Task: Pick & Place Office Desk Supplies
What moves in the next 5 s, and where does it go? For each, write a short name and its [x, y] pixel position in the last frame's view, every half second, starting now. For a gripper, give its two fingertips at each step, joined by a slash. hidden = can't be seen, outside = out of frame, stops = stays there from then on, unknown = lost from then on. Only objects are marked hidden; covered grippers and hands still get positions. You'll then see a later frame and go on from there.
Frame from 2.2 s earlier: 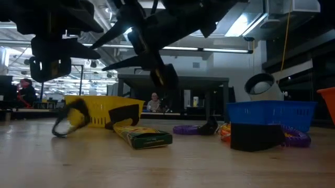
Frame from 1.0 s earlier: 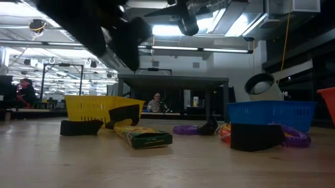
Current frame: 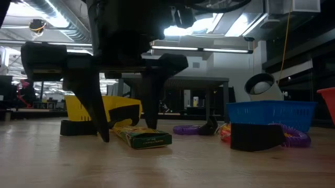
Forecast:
yellow and green crayon box: [142, 136] [130, 123] [118, 110] [107, 95] [101, 78] [113, 74] [127, 70] [121, 84] [109, 97] hidden hidden
left gripper: [107, 142]/[152, 132] [103, 128]/[138, 119] [99, 114]/[124, 106] [94, 99]/[110, 92] [90, 82]/[103, 76] [106, 77]/[118, 71] [126, 72]/[128, 66] [125, 86]/[119, 83] [111, 98]/[117, 97] [110, 96]/[128, 94] [111, 66]/[120, 62]

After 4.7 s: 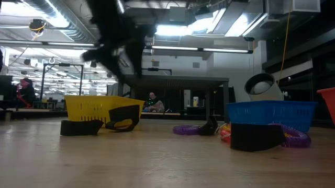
black strap loop: [81, 127] [81, 127] [81, 127] [81, 127] [132, 70] hidden hidden hidden [244, 65] [242, 76] [239, 95]
blue plastic basket: [271, 116] [271, 116] [271, 116] [271, 116] [271, 116] [271, 116] [271, 116] [271, 116] [271, 116] [267, 113] [261, 108]
left gripper: [123, 81]/[140, 78] [104, 56]/[107, 51] [95, 89]/[98, 84] [87, 122]/[89, 116] [131, 78]/[133, 73] outside outside outside [251, 67]/[246, 67] [250, 79]/[245, 79] [248, 99]/[243, 98]

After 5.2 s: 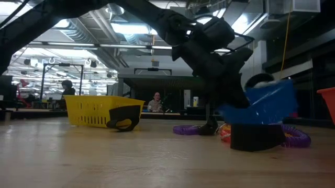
black strap loop: [238, 102] [222, 109] hidden hidden [245, 49] [256, 75] hidden hidden hidden hidden hidden
black strap loop: [208, 127] [208, 127] [196, 127] [192, 127] stops
blue plastic basket: [259, 106] [243, 100] [229, 95] [240, 99] [258, 105] [261, 107] [251, 104] [247, 108] [254, 114] stops
purple coil keychain: [187, 130] [187, 130] [178, 130] [175, 131] stops
purple coil keychain: [288, 135] [288, 135] [289, 136] [292, 137] [295, 138] stops
red coil keychain: [237, 136] [237, 136] [232, 139] stops
yellow coil keychain: [234, 131] [234, 131] [224, 133] [221, 133] stops
left gripper: [247, 107]/[242, 106] [226, 117]/[222, 114] [209, 120]/[205, 117] [224, 93]/[220, 92] [249, 60]/[243, 60] [266, 78]/[261, 77] [251, 102]/[246, 102] [244, 107]/[237, 108] [257, 101]/[248, 106] [278, 90]/[265, 102] [259, 90]/[248, 102]

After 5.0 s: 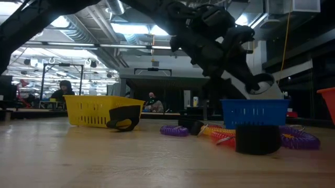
yellow coil keychain: [220, 133] [220, 133] [220, 133] [220, 133] [220, 133] [220, 133] [220, 133] [220, 133] [220, 133] [224, 133] [228, 133]
left gripper: [259, 90]/[248, 102] [252, 53]/[244, 71] [224, 73]/[219, 81] [195, 93]/[193, 91] [194, 102]/[192, 99] [200, 109]/[198, 106] [207, 109]/[204, 105] [199, 114]/[197, 110] [189, 128]/[189, 124] [186, 134]/[187, 130] [199, 122]/[197, 119]

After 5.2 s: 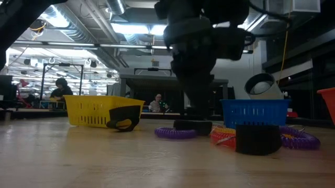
black strap loop: [193, 128] [193, 128] [210, 103] [237, 70] [251, 70] [250, 90] hidden hidden hidden hidden hidden
yellow coil keychain: [229, 133] [229, 133] [239, 132] [248, 131] stops
left gripper: [205, 116]/[202, 113] [201, 128]/[199, 124] [215, 109]/[213, 106] [244, 74]/[239, 73] [259, 73]/[254, 74] [256, 74]/[250, 79] [255, 27]/[248, 45] [298, 20]/[277, 45] [302, 25]/[280, 46] [295, 69]/[271, 85] [314, 100]/[275, 115]

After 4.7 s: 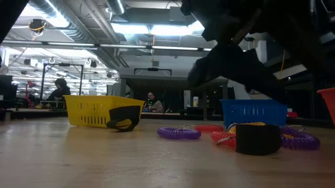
black strap loop: [258, 139] [258, 139] [258, 137] [287, 88] [265, 68] [241, 98] hidden hidden hidden hidden hidden
purple coil keychain: [295, 138] [295, 138] [295, 138] [303, 138] stops
red coil keychain: [230, 139] [230, 139] [225, 140] stops
orange plastic basket: [329, 103] [329, 103] [329, 103] [332, 98] stops
left gripper: [333, 86]/[291, 104] [301, 110]/[264, 122] [312, 141]/[278, 148] [317, 92]/[302, 97] [277, 70]/[270, 73] [248, 102]/[242, 103] [255, 76]/[245, 83] [261, 49]/[248, 63] [250, 53]/[235, 71] [154, 73]/[147, 80] [124, 93]/[129, 90]

